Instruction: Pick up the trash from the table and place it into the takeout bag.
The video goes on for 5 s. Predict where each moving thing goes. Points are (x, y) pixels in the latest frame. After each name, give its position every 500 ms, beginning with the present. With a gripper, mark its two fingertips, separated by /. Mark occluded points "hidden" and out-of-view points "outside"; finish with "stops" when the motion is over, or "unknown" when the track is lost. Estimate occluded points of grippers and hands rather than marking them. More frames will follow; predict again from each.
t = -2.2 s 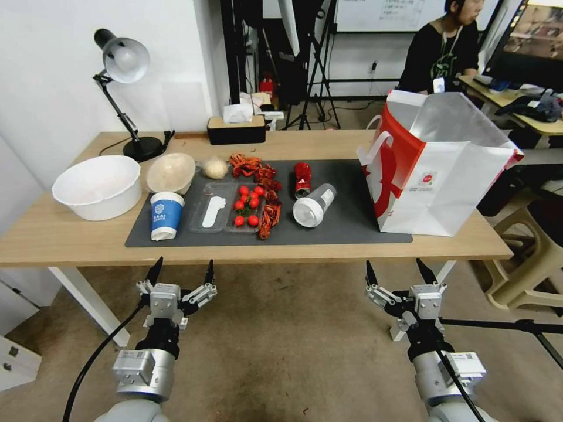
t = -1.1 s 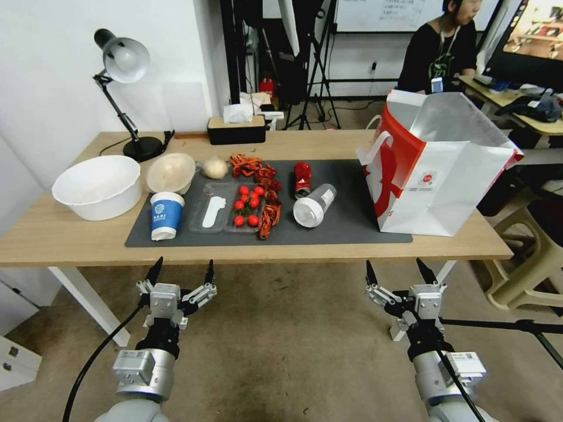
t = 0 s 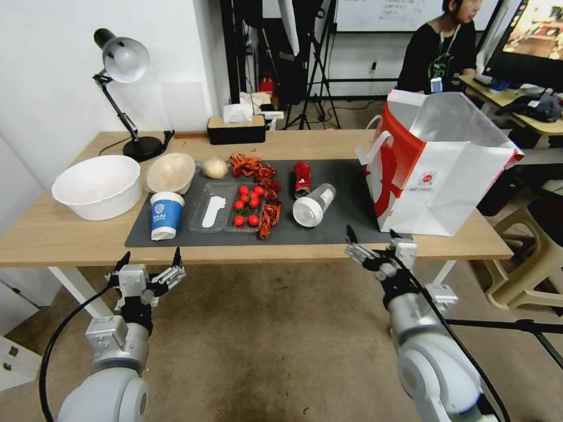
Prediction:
clear plastic cup with white lid: (314, 206) (314, 206) (314, 206) (314, 206) (314, 206) (314, 203) (313, 199) (316, 196) (323, 186) (370, 124) (435, 98)
robot's left gripper: (131, 252)/(179, 248) (127, 255)/(176, 250) (126, 256)/(175, 251) (131, 256)/(179, 252) (133, 256)/(181, 252) (135, 257)/(182, 253) (136, 257)/(182, 253) (138, 258)/(184, 254) (138, 258)/(185, 254) (142, 258)/(188, 255) (148, 260)/(194, 257)
robot's right gripper: (398, 231)/(356, 227) (345, 211)/(308, 206) (332, 206)/(296, 201) (328, 205)/(292, 202) (327, 206)/(290, 204) (324, 206)/(289, 205) (314, 206)/(295, 206) (311, 209)/(307, 209) (315, 201)/(311, 200) (355, 136)/(350, 135) (450, 109)/(445, 108)

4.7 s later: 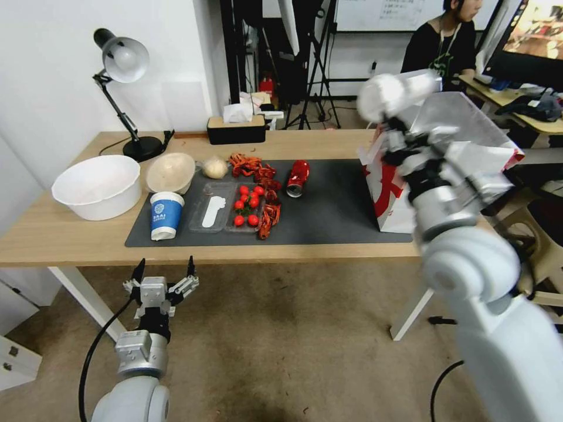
clear plastic cup with white lid: (398, 93) (460, 102) hidden hidden hidden hidden hidden hidden hidden hidden hidden
robot's left gripper: (146, 259)/(192, 257) (147, 260)/(193, 257) (146, 260)/(192, 258) (148, 260)/(194, 258) (143, 259)/(189, 256) (139, 257)/(186, 255) (139, 258)/(185, 255) (139, 259)/(186, 256) (136, 260)/(183, 257) (133, 261)/(180, 257) (130, 261)/(177, 257)
robot's right gripper: (406, 109)/(400, 108) (450, 116)/(445, 115) (455, 122)/(432, 117) (469, 118)/(423, 106) (392, 152)/(348, 158) (392, 231)/(345, 237) (392, 267)/(347, 268) (381, 233)/(338, 232) (348, 203)/(310, 203) (324, 183)/(290, 184) (316, 183)/(284, 184)

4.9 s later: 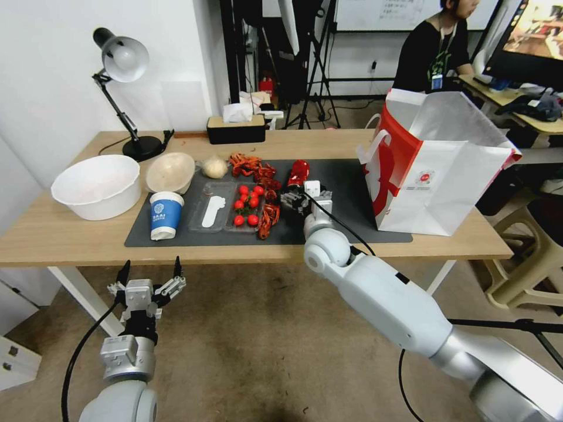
crushed red soda can: (297, 178) (297, 178) (298, 178) (323, 126) (374, 76) (439, 86) hidden hidden hidden hidden hidden
robot's right gripper: (318, 183)/(286, 184) (310, 184)/(284, 185) (302, 185)/(286, 185) (299, 161)/(281, 162) (389, 78)/(364, 77) (449, 108)/(424, 105) (462, 115)/(419, 109) (456, 77)/(407, 69) (383, 122)/(337, 138) (404, 230)/(354, 238) (411, 263)/(365, 263)

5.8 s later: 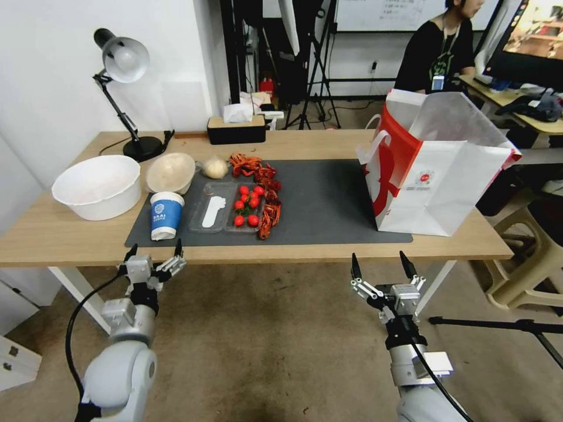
blue paper cup: (165, 215) (165, 214) (165, 212) (168, 198) (201, 168) (269, 135) (327, 113) (380, 103) (434, 94) hidden hidden
robot's left gripper: (138, 245)/(180, 239) (144, 230)/(182, 226) (154, 228)/(177, 226) (160, 218)/(165, 218) (194, 178)/(196, 178) (267, 144)/(268, 144) (331, 115)/(333, 116) (402, 98)/(404, 98) (432, 105)/(434, 105) (440, 109)/(447, 112) (422, 106)/(456, 118)

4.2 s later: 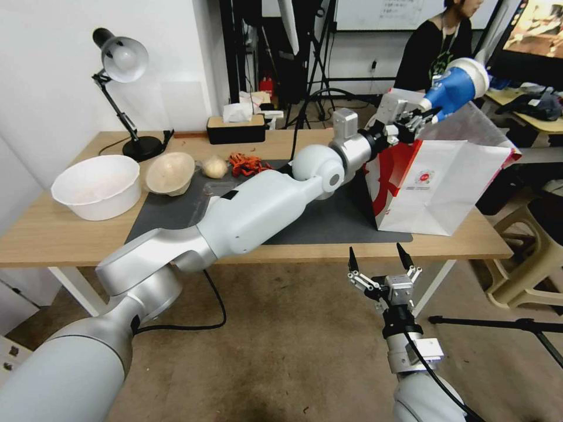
robot's left gripper: (440, 107)/(442, 107) (433, 109)/(453, 116) (398, 87)/(439, 98) (303, 93)/(337, 98) (232, 133)/(266, 139) (185, 175)/(224, 180) (126, 218)/(173, 218) (125, 244)/(172, 242) (144, 217)/(187, 219) (145, 189)/(181, 204) (148, 176)/(175, 190)

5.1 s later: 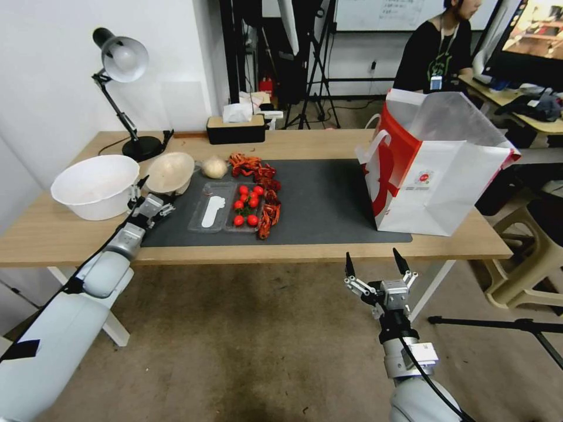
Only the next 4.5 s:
beige paper bowl: (171, 174) (171, 174) (196, 162) (222, 149) (248, 137) (333, 95) (409, 72) (464, 83) (454, 125) hidden
robot's left gripper: (148, 176)/(174, 190) (155, 178)/(175, 191) (166, 184)/(169, 187) (176, 173)/(176, 173) (246, 143)/(246, 143) (326, 101)/(326, 101) (405, 74)/(405, 74) (451, 93)/(451, 93) (446, 106)/(453, 113) (374, 55)/(405, 71)
robot's right gripper: (394, 248)/(349, 252) (393, 247)/(348, 251) (393, 247)/(348, 251) (393, 247)/(348, 250) (394, 246)/(348, 250) (398, 244)/(352, 248) (400, 241)/(354, 245) stops

